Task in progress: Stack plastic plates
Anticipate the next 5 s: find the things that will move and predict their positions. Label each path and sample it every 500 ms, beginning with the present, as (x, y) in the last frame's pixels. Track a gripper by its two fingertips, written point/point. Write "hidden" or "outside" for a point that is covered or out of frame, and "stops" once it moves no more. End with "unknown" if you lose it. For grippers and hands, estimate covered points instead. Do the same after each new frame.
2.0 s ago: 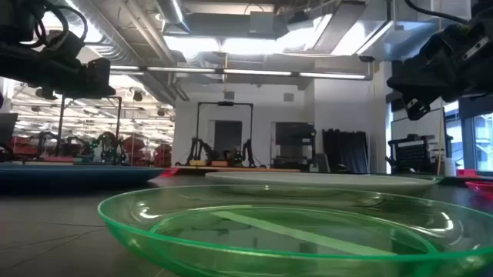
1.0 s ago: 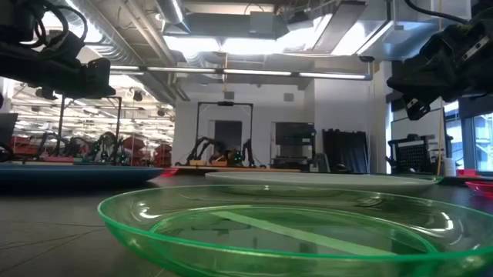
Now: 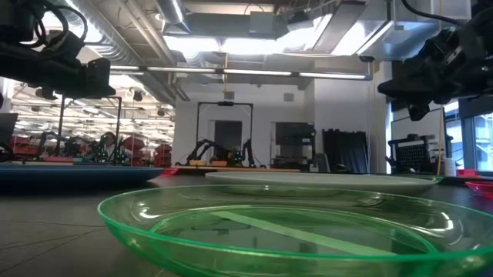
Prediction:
left gripper: (109, 63)/(105, 62) (128, 65)/(126, 62) (139, 61)/(137, 57) (146, 51)/(144, 46) (164, 32)/(162, 27) (159, 8)/(156, 3) (160, 5)/(156, 1) outside outside outside outside
right gripper: (377, 90)/(379, 85) (377, 90)/(378, 85) (376, 85)/(378, 81) (372, 76)/(373, 72) (354, 62)/(356, 58) (380, 45)/(383, 40) (431, 55)/(435, 51) outside outside outside outside

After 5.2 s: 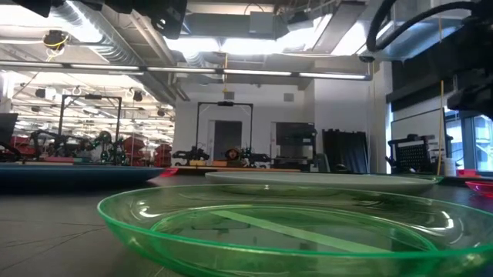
opaque green plate: hidden hidden hidden (466, 101) (381, 102) (306, 123) (313, 150) (313, 158) (313, 166) stops
right gripper: outside outside outside (426, 80)/(426, 72) (363, 80)/(362, 73) (318, 107)/(317, 102) (319, 142)/(318, 137) (324, 148)/(315, 141) (330, 154)/(313, 145) (352, 121)/(341, 113) (374, 88)/(369, 82)

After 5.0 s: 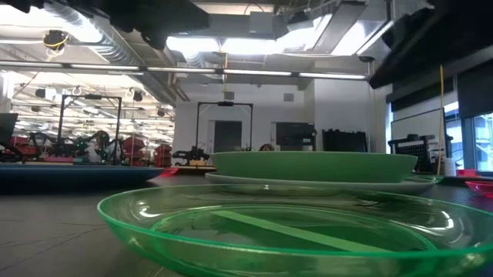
opaque green plate: (313, 166) (313, 166) (325, 165) (377, 119) (457, 118) (489, 153) (489, 177) stops
light grey plate: (320, 183) (320, 183) (321, 183) (329, 184) (334, 184) stops
left gripper: (210, 25)/(207, 15) (213, 29)/(206, 13) (224, 48)/(217, 28) (227, 53)/(220, 32) (227, 53)/(220, 32) (224, 49)/(216, 28) (219, 43)/(208, 20) (168, 88)/(166, 71) (117, 132)/(124, 122) (87, 169)/(101, 161) (91, 185)/(107, 176)
right gripper: (374, 88)/(369, 82) (389, 129)/(367, 125) (375, 170)/(364, 163) (421, 132)/(415, 124) outside outside outside outside outside (268, 119)/(260, 111) (325, 150)/(310, 136)

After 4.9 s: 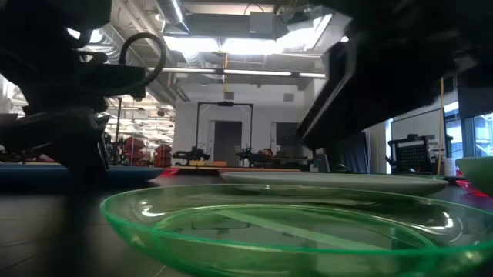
dark blue plate: (71, 177) (123, 156) (179, 122) (256, 112) (303, 148) (314, 164) (318, 171) (316, 175) stops
light grey plate: (334, 184) (334, 184) (334, 184) (334, 184) (334, 184) (326, 184) (317, 184) stops
left gripper: (86, 187)/(105, 178) (125, 153)/(136, 145) (174, 104)/(179, 96) (235, 96)/(238, 89) (271, 149)/(275, 142) (278, 167)/(284, 158) (279, 172)/(288, 162) (210, 139)/(232, 123) (108, 135)/(154, 122) (116, 88)/(141, 76) (124, 52)/(130, 41)

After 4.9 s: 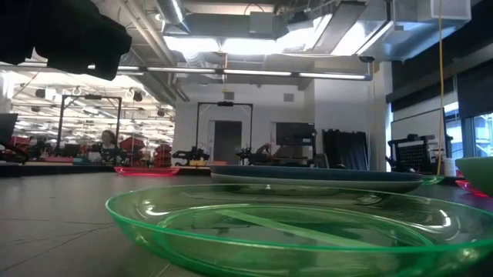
opaque green plate: (489, 177) (489, 177) (484, 178) (472, 155) (424, 74) (355, 64) (323, 69) (315, 79) (328, 98) (333, 115) (326, 128)
left gripper: (123, 51)/(130, 40) (125, 55)/(129, 43) (125, 55)/(129, 43) (125, 55)/(129, 43) (125, 55)/(129, 43) (125, 55)/(129, 43) (120, 50)/(125, 37) (116, 46)/(120, 32) stops
right gripper: outside outside outside outside outside (378, 53)/(375, 45) (356, 61)/(353, 53) (344, 73)/(340, 66) (354, 91)/(350, 85) (358, 108)/(355, 102) (353, 124)/(350, 117)

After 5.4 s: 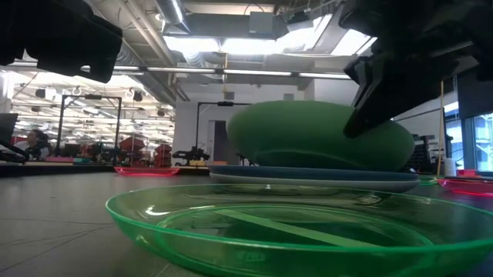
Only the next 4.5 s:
opaque green plate: (320, 138) (318, 150) (316, 158) stops
orange plate: hidden hidden hidden hidden hidden hidden hidden (254, 135) (263, 103) (280, 102)
left gripper: (118, 48)/(122, 33) (179, 33)/(184, 19) (243, 35)/(246, 28) (230, 109)/(240, 105) (222, 148)/(236, 144) (219, 169)/(233, 166) (222, 172)/(230, 168) (227, 146)/(230, 141) (240, 102)/(241, 97) (256, 99)/(257, 95)
right gripper: (349, 136)/(346, 129) (379, 90)/(374, 83) (439, 29)/(431, 22) (401, 114)/(388, 99) (349, 137)/(340, 124) (328, 148)/(320, 139) (329, 150)/(322, 142) (329, 151)/(322, 143) (324, 138)/(314, 128) outside

